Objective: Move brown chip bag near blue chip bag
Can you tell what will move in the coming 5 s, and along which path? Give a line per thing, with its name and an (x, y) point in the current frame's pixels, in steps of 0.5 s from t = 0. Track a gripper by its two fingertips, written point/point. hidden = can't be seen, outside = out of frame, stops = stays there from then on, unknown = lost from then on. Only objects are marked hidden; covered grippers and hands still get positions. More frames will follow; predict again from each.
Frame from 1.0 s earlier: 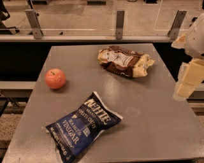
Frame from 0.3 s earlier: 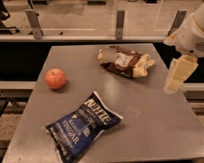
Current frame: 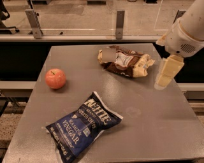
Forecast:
brown chip bag: (126, 61) (126, 61) (126, 61) (126, 61) (126, 61) (126, 61) (127, 60) (127, 61) (123, 65) (123, 70) (123, 76)
robot gripper: (159, 88)/(157, 42) (148, 85)/(148, 44) (140, 83)/(142, 46) (135, 82)/(139, 48) (133, 81)/(137, 50) (135, 76)/(136, 58) (139, 67)/(138, 61) (139, 63)/(139, 60) (137, 64)/(136, 61) (138, 69)/(138, 65) (140, 74)/(139, 70)

